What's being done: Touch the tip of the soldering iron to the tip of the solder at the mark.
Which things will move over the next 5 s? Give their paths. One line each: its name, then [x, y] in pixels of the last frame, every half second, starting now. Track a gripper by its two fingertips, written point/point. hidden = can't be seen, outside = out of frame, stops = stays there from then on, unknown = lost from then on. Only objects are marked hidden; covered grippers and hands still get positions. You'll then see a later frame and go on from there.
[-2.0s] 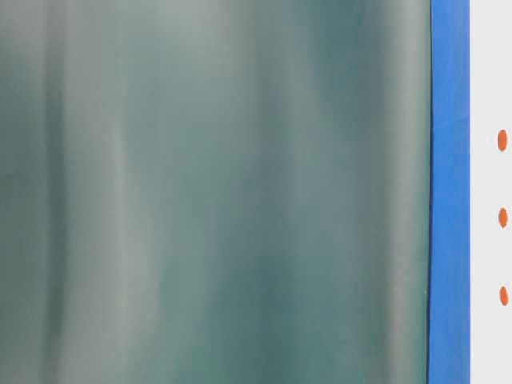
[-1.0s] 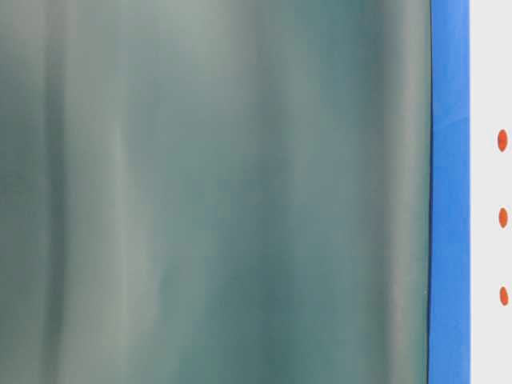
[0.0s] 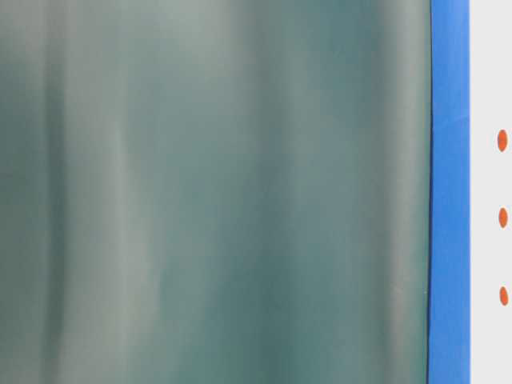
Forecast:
red-handled soldering iron: hidden hidden hidden hidden hidden [408, 88] [405, 90] [403, 94] [406, 96] [435, 143] [462, 168]
yellow solder wire: hidden hidden hidden hidden hidden [442, 343] [438, 338] [485, 343] [499, 344] stops
left gripper: outside outside outside outside outside outside [414, 368]/[418, 376] [461, 371]/[465, 379] [476, 371]/[480, 379] [479, 374]/[483, 382] [479, 374]/[483, 382]
right gripper: outside outside outside outside outside [421, 29]/[414, 36] [416, 40]/[409, 48] [415, 47]/[407, 56] [417, 50]/[410, 59] [446, 107]/[439, 115] [476, 135]/[469, 145]

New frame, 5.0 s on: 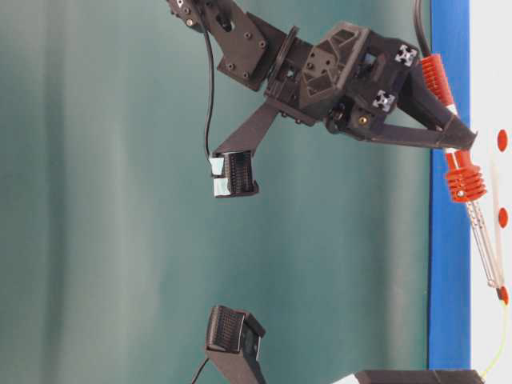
red-handled soldering iron: [462, 168] [465, 165] [465, 164] [466, 164] [466, 164] [465, 164] [465, 164] [444, 140] [418, 111] [406, 93] [413, 89]
yellow solder wire: [502, 346] [502, 346] [502, 346] [502, 346] [502, 346] [475, 354] [432, 368] [431, 365] [439, 358] [448, 341] [458, 313]
right gripper: [476, 135]/[469, 145] [480, 131]/[472, 142] [481, 130]/[473, 140] [481, 130]/[473, 140] [481, 130]/[473, 140] [481, 130]/[473, 140] [480, 130]/[472, 140] [458, 101]/[450, 111] [430, 65]/[423, 75] [417, 42]/[410, 52] [422, 35]/[415, 45]

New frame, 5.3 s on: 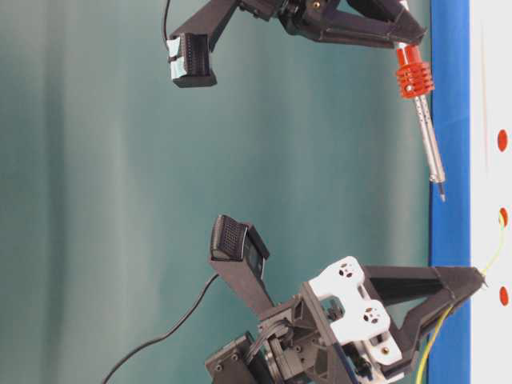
red-handled soldering iron: [417, 86] [429, 86] [457, 92] [469, 95] stops
yellow solder wire: [463, 297] [471, 299] [475, 300] [479, 301] [483, 303] [484, 303] [484, 303] [484, 303] [484, 303] [484, 303] [474, 307]
left gripper: [480, 271]/[483, 280] [486, 275]/[489, 284] [489, 278]/[493, 287] [492, 280]/[496, 289] [496, 285]/[500, 294] [497, 286]/[501, 294] [496, 286]/[500, 294] [496, 286]/[500, 294] [496, 286]/[500, 294] [496, 286]/[500, 294] [482, 294]/[486, 303]
right gripper: [425, 31]/[418, 41] [437, 31]/[430, 40] [466, 38]/[459, 48] [481, 42]/[473, 53] stops

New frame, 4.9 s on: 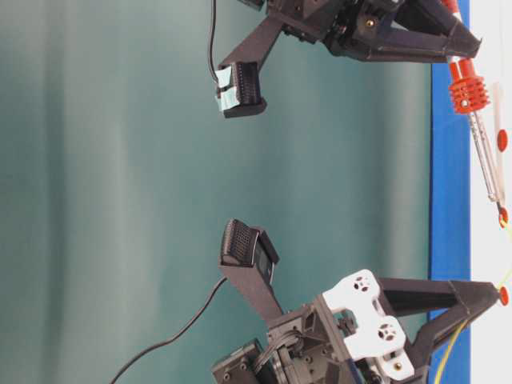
red-handled soldering iron: [470, 96] [470, 97] [460, 95] [433, 67] [423, 47] [434, 46] [434, 46] [434, 46] [440, 44] [456, 42] [477, 51]
yellow solder wire: [484, 303] [439, 322] [417, 318] [419, 315] [421, 300] [421, 272] [435, 262] [450, 252] [459, 251] stops
left gripper: [496, 286]/[500, 294] [434, 322]/[438, 331] [403, 338]/[407, 348] [401, 343]/[405, 351] [418, 304]/[422, 313] [446, 235]/[449, 244] [465, 220]/[469, 229] [484, 206]/[488, 215] [493, 205]/[497, 214] stops

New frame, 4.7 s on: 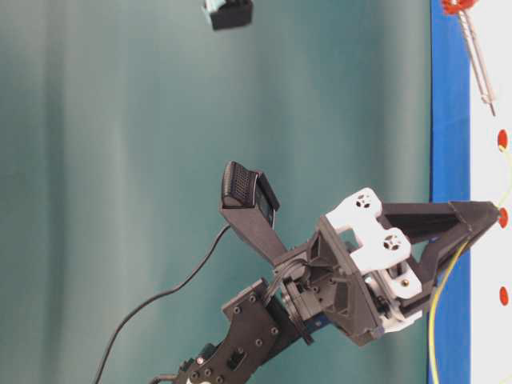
red-handled soldering iron: [473, 46] [478, 53] [478, 56] [478, 57] [478, 58] [478, 58] [478, 58] [478, 58] [476, 58] [463, 58] [387, 53]
yellow solder wire: [461, 251] [461, 251] [459, 251] [453, 251] [446, 251] [446, 251] [446, 251] [434, 267] [408, 285] [402, 300] [399, 313]
left gripper: [495, 205]/[499, 214] [495, 205]/[499, 214] [494, 204]/[498, 213] [490, 200]/[494, 209] [486, 196]/[489, 205] [486, 196]/[489, 205] [486, 196]/[489, 205] [478, 203]/[482, 212] [429, 250]/[433, 259] [403, 293]/[407, 302] [391, 323]/[396, 332]

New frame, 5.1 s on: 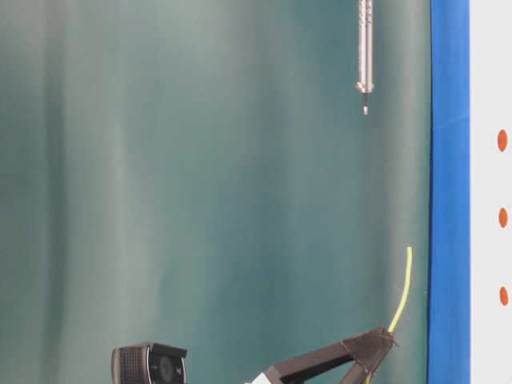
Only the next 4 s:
red-handled soldering iron: [366, 52] [363, 53] [388, 56] hidden hidden hidden hidden hidden hidden
yellow solder wire: [398, 316] [392, 300] hidden hidden hidden hidden hidden hidden hidden
left gripper: [388, 330]/[393, 338] [375, 342]/[380, 351] outside outside outside outside outside outside outside

